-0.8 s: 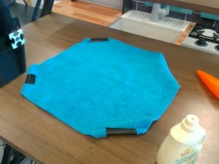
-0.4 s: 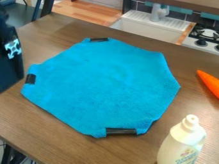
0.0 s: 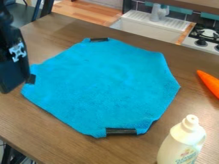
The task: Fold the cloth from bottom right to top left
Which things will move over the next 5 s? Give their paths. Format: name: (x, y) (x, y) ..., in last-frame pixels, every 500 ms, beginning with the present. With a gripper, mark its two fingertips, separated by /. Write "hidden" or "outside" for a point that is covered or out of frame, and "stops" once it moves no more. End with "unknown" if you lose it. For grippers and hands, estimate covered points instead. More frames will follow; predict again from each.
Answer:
blue cloth with black tabs: (102, 86) (102, 86) (102, 86) (102, 86) (102, 86) (102, 86) (101, 86) (101, 83) (100, 80) (100, 73) (100, 64)
black robot gripper: (16, 86)/(8, 72) (43, 94)/(34, 78) (68, 103)/(61, 85) (92, 115)/(89, 93) (110, 134)/(108, 112) (116, 142)/(115, 123) (114, 138)/(114, 126) (111, 119)/(111, 113) (109, 94)/(108, 90) (106, 68)/(105, 64) (102, 41)/(101, 38)

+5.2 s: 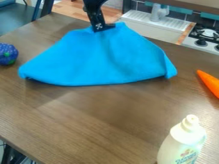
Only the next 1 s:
black robot gripper: (100, 30)/(99, 28) (100, 30)/(97, 25) (99, 30)/(96, 22)

